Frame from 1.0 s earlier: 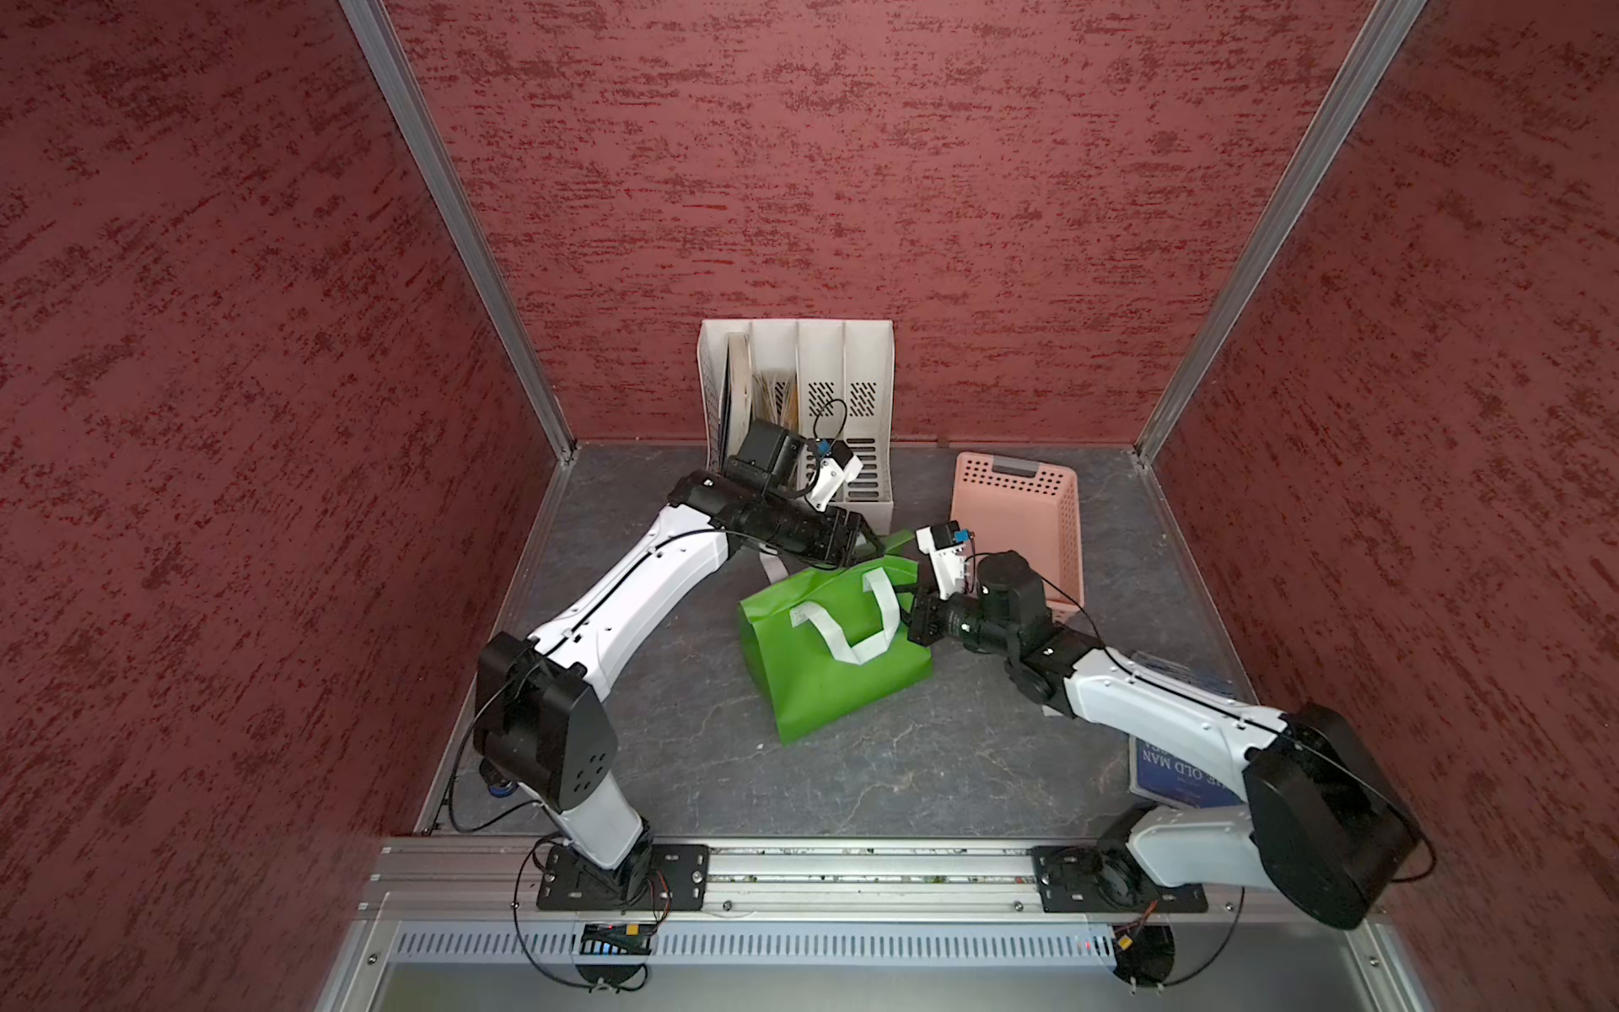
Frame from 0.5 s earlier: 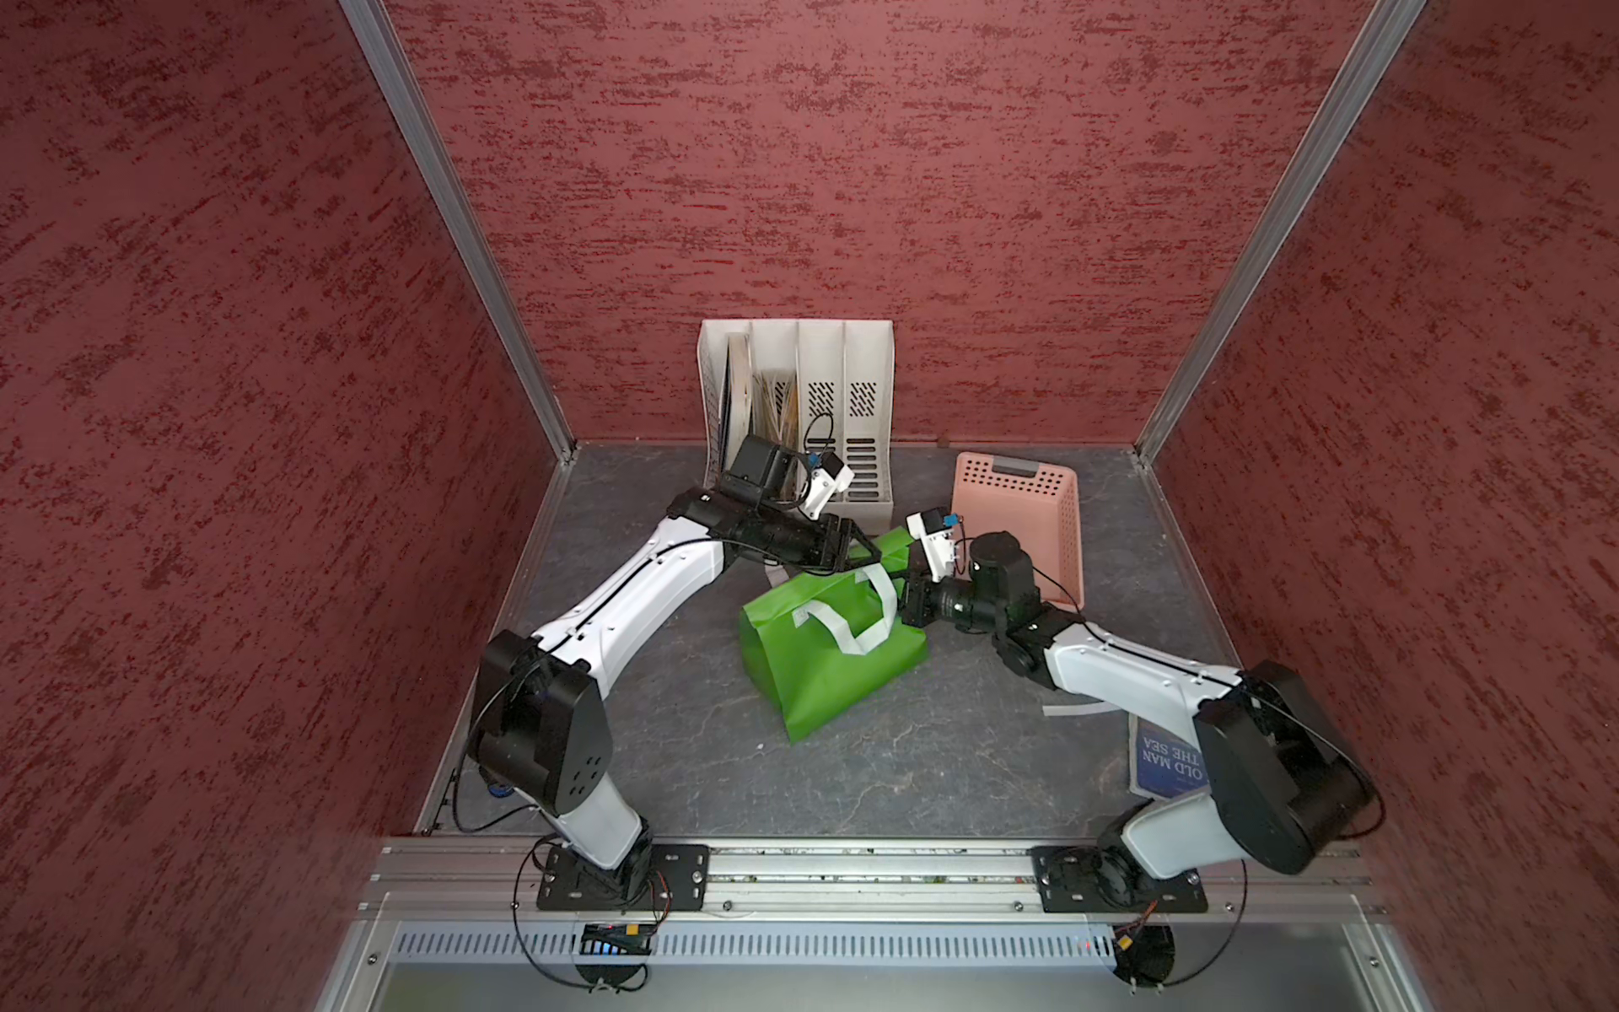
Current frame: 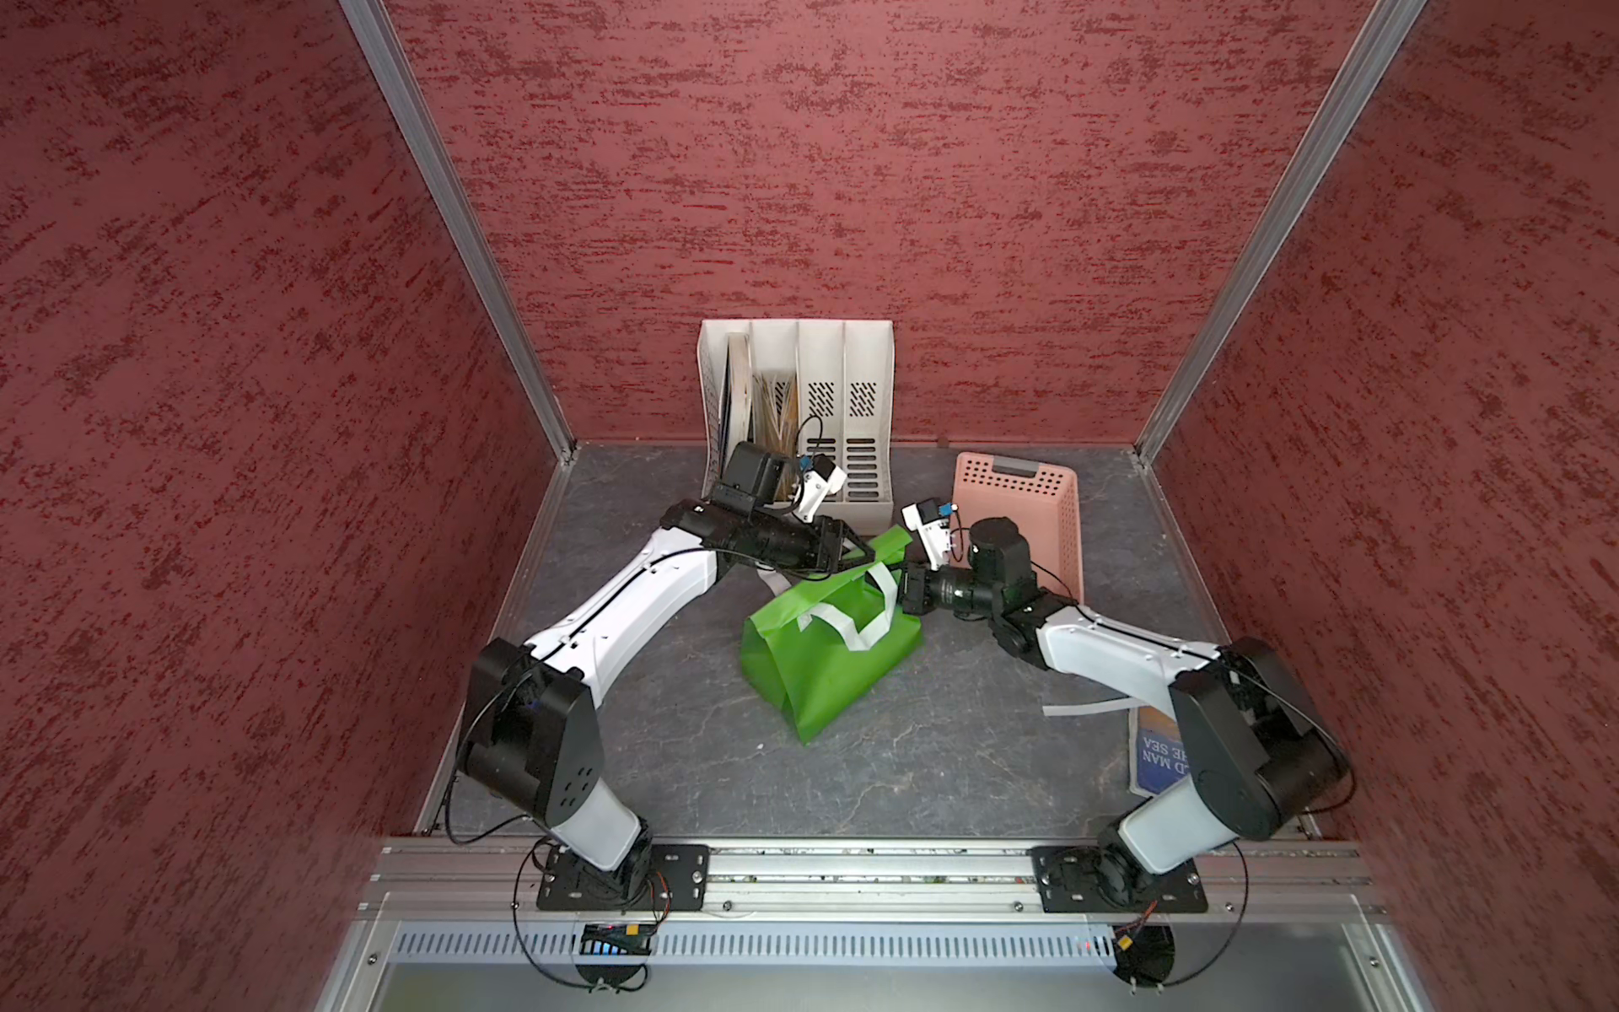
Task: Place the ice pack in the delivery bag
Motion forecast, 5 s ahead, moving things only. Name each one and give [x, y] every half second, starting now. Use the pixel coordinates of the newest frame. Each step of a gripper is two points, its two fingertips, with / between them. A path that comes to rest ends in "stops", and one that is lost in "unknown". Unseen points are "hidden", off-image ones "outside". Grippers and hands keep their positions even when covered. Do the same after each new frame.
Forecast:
green delivery bag with white handles: [830, 638] [831, 638] [832, 638] [836, 640] [840, 643] [842, 645] [842, 645] [844, 646] [850, 651] stops
robot's left gripper: [854, 558]/[873, 557] [849, 556]/[863, 556] [847, 557]/[863, 557] [849, 556]/[864, 557] [852, 567]/[875, 569] [859, 577]/[881, 582] [858, 576]/[878, 582] [861, 579]/[879, 585] [866, 584]/[877, 588] [874, 588]/[875, 588] [886, 598]/[887, 598]
robot's right gripper: [868, 574]/[869, 573] [863, 577]/[872, 574] [883, 584]/[900, 578] [869, 612]/[890, 605] [900, 613]/[901, 613] [905, 626]/[917, 624] [937, 585]/[972, 578] [910, 576]/[926, 572] [895, 556]/[898, 556] [928, 520]/[957, 538] [893, 556]/[921, 583]

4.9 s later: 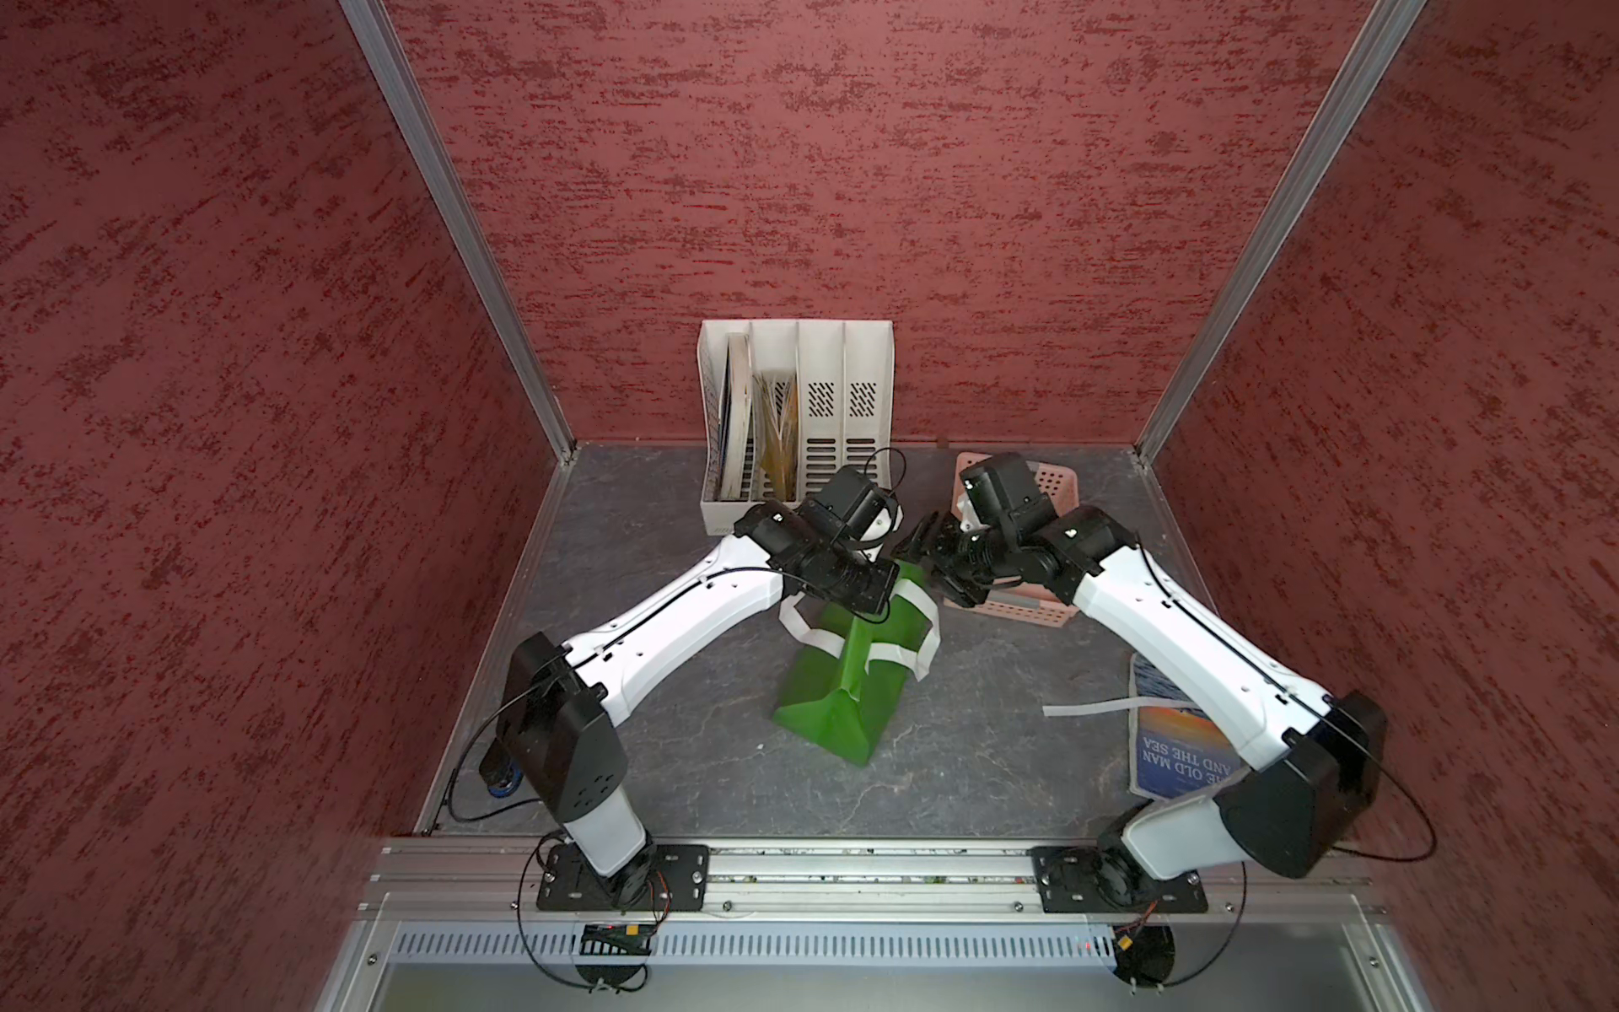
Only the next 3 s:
robot's left gripper: [883, 596]/[884, 596] [883, 598]/[884, 599] [854, 574]/[862, 576] [784, 544]/[849, 539] [637, 578]/[702, 559] [602, 600]/[663, 581] [628, 568]/[686, 562]
robot's right gripper: [895, 552]/[926, 580] [894, 562]/[896, 564] [897, 522]/[941, 558] [1013, 562]/[1079, 577] [1064, 602]/[1133, 617] [1034, 564]/[1095, 571] [1034, 559]/[1093, 563]

